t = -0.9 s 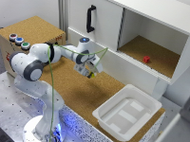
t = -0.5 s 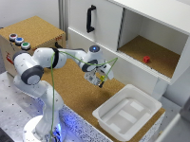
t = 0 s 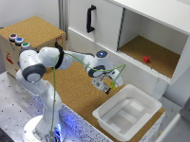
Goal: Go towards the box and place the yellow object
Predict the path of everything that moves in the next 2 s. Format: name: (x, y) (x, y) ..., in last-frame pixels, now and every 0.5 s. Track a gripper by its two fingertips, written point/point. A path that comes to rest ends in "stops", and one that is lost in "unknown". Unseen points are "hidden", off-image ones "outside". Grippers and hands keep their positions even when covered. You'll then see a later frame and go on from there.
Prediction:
yellow block: (113, 85) (126, 93) (135, 104) (136, 111) (135, 111)
gripper: (116, 83)/(113, 81) (130, 91)/(127, 89) (138, 102)/(135, 100) (140, 110)/(136, 108) (137, 110)/(134, 107)

